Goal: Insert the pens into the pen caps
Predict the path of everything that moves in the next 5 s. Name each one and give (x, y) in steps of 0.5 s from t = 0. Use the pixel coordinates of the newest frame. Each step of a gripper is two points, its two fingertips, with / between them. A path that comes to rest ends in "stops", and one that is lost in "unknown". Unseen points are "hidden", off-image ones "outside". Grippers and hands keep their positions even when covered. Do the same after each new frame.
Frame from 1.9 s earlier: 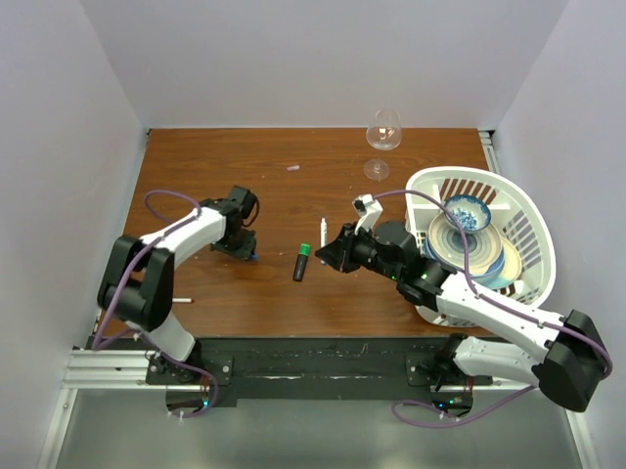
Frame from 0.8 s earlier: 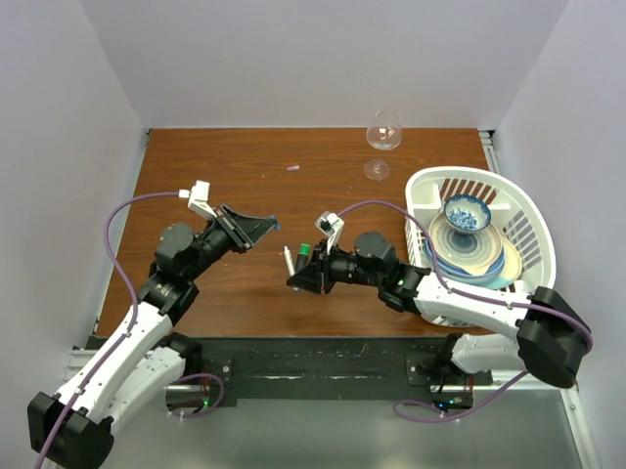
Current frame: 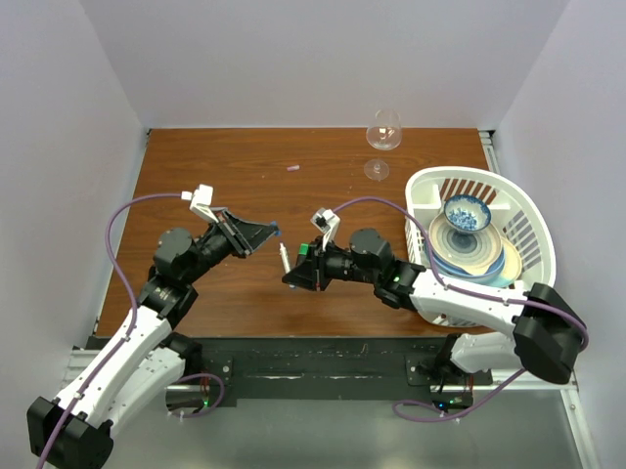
white marker pen with blue end: (287, 266) (284, 263) (284, 263) (282, 270) (276, 268) (272, 266) stops
blue pen cap: (276, 229) (276, 235) (271, 235) (264, 230) (262, 232) (262, 236) stops
robot's left gripper: (275, 226)/(276, 226) (275, 233)/(276, 233) (270, 238)/(272, 238) (261, 226)/(263, 226) (260, 229)/(262, 229) (261, 234)/(262, 234) (260, 234)/(261, 233) (258, 232)/(260, 232) (257, 233)/(258, 232) stops
robot's right gripper: (284, 278)/(285, 277) (281, 277)/(283, 275) (282, 275)/(283, 274) (281, 285)/(282, 284) (274, 281)/(276, 280) (271, 278)/(272, 277) stops

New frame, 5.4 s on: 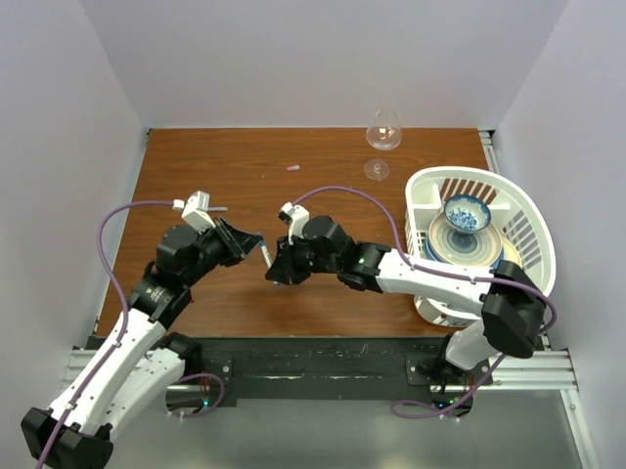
white marker pen with blue end: (269, 263) (267, 255) (269, 249) (271, 247) (272, 259) (274, 260) (276, 262) (274, 255) (272, 249) (270, 246) (271, 244)
blue pen cap: (260, 239) (258, 236) (259, 231) (260, 227) (263, 237) (265, 238) (266, 240) (262, 234) (260, 229) stops
robot's left gripper: (259, 238)/(260, 237) (257, 234)/(258, 233) (253, 237)/(264, 234) (244, 214)/(259, 219) (263, 210)/(271, 220) (267, 218)/(271, 223) (273, 233)/(273, 234) (270, 228)/(270, 228) (266, 222)/(266, 223) stops
robot's right gripper: (268, 274)/(270, 273) (272, 266)/(273, 264) (269, 260)/(270, 258) (272, 259)/(273, 257) (269, 271)/(269, 269) (269, 269)/(269, 267) (276, 274)/(276, 272) (277, 263)/(278, 261) (272, 257)/(273, 255) (271, 255)/(272, 253) (268, 253)/(269, 251)

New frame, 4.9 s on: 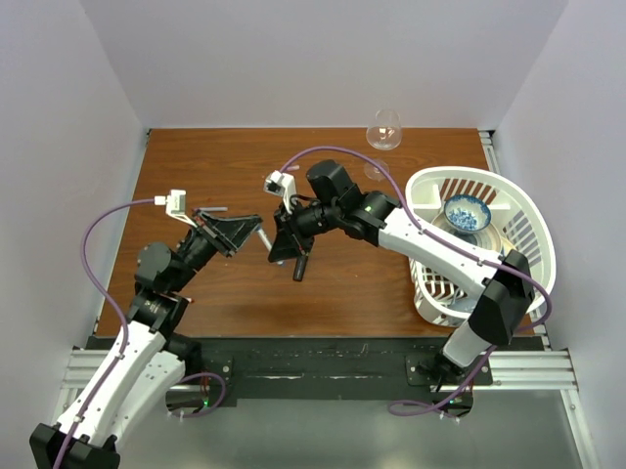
white marker pen with blue end: (269, 244) (278, 244) (281, 242) (277, 251) (280, 262) stops
blue pen cap: (257, 225) (270, 223) (277, 220) (275, 232) (278, 244) stops
purple pen: (210, 209) hidden hidden hidden (210, 209) (210, 209) (210, 209) (210, 209) (212, 217) (220, 226) (271, 227)
robot's left gripper: (264, 223)/(265, 223) (265, 212)/(266, 212) (281, 214)/(282, 214) (276, 231)/(277, 230) (272, 241)/(281, 239) (243, 214)/(258, 207) (201, 205)/(209, 195) (202, 208)/(209, 200) (206, 215)/(208, 212) (216, 230)/(217, 229) (272, 225)/(273, 225)
robot's right gripper: (269, 253)/(270, 251) (268, 246)/(269, 244) (301, 257)/(312, 243) (314, 257)/(332, 239) (316, 257)/(334, 239) (317, 257)/(336, 239) (320, 259)/(339, 241) (321, 257)/(341, 239) (320, 257)/(340, 239) (314, 256)/(334, 242) (297, 248)/(314, 239)

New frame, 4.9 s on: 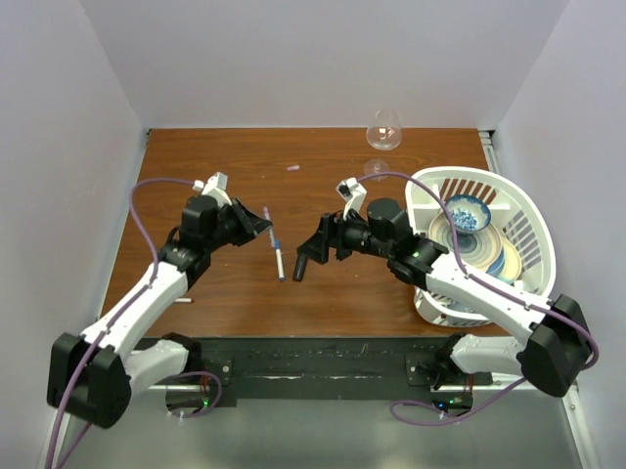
purple pen: (270, 227) (281, 232) (282, 228) (282, 230) (284, 233) (294, 237) (318, 240) (321, 245) (328, 239) (328, 226) (326, 224)
robot's left gripper: (269, 224)/(270, 224) (280, 228)/(280, 228) (282, 226)/(282, 226) (282, 229)/(282, 229) (283, 233)/(284, 233) (261, 216)/(278, 212) (191, 236)/(209, 212) (190, 250)/(206, 229) (230, 166)/(248, 156) (258, 139)/(273, 132) (275, 153)/(288, 148)
robot's right gripper: (298, 250)/(316, 241) (291, 243)/(301, 238) (278, 256)/(282, 253) (276, 254)/(283, 250) (281, 250)/(282, 250) (292, 253)/(293, 253) (319, 257)/(319, 257) (320, 263)/(321, 263) (326, 257)/(327, 257) (328, 242)/(329, 242) (325, 240)/(325, 239)

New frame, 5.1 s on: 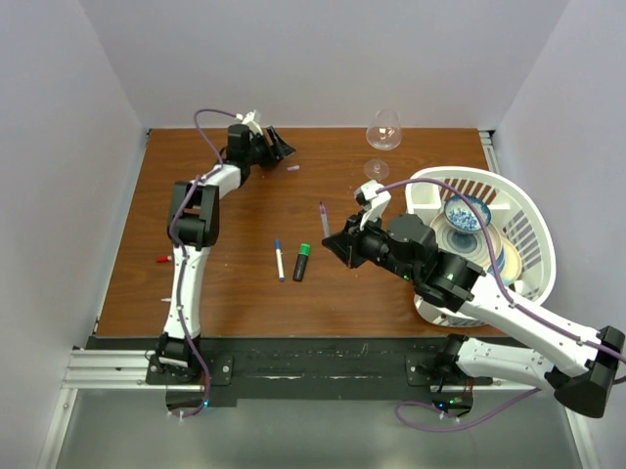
purple pen: (326, 224) (337, 225) (346, 229) (349, 234) (351, 237) (346, 247) (309, 249) (300, 243) (298, 239) stops
translucent purple pen cap: (292, 168) hidden hidden hidden hidden (296, 214) (298, 196) (298, 199) (299, 202) (299, 204) (297, 211)
robot's left gripper: (282, 155)/(294, 150) (292, 162)/(303, 160) (296, 172)/(308, 173) (300, 174)/(310, 177) (304, 178)/(305, 178) (295, 218)/(295, 218) (298, 193)/(298, 193) (298, 197)/(298, 197) (299, 200)/(299, 200) (299, 203)/(299, 203) (296, 211)/(296, 211)
robot's right gripper: (325, 240)/(325, 239) (334, 240)/(335, 240) (346, 246)/(346, 245) (345, 250)/(346, 250) (348, 252)/(348, 251) (344, 266)/(344, 266) (305, 265)/(305, 265) (298, 259)/(298, 259) (296, 256)/(296, 256) stops

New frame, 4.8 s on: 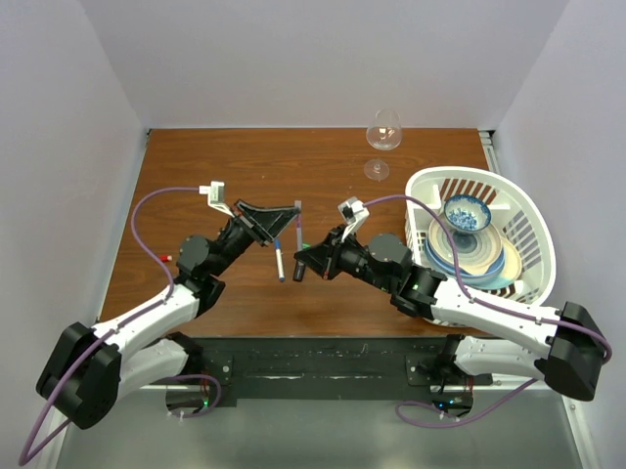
purple pen: (299, 236) (296, 235) (298, 231) (302, 227) (301, 230) (300, 233) (298, 235) (302, 235) (305, 231) (320, 259) (323, 267)
translucent purple pen cap: (297, 209) (295, 214) (297, 209) (301, 205) (299, 208) (299, 211) (295, 215) (298, 216) (296, 212) (315, 241) (321, 249)
robot's left gripper: (298, 208)/(298, 208) (295, 214)/(295, 214) (294, 215)/(296, 217) (286, 191)/(296, 201) (297, 191)/(306, 196) (305, 202)/(306, 203) (298, 213)/(300, 213) (302, 216)/(303, 216) (288, 196)/(294, 197) (248, 201)/(278, 201) (218, 240)/(250, 229)
robot's right gripper: (297, 253)/(297, 253) (292, 251)/(293, 251) (294, 249)/(295, 248) (300, 245)/(300, 245) (298, 249)/(298, 249) (299, 251)/(299, 250) (301, 249)/(302, 249) (301, 246)/(302, 246) (310, 243)/(311, 242) (322, 273)/(323, 273) (325, 278)/(325, 278)

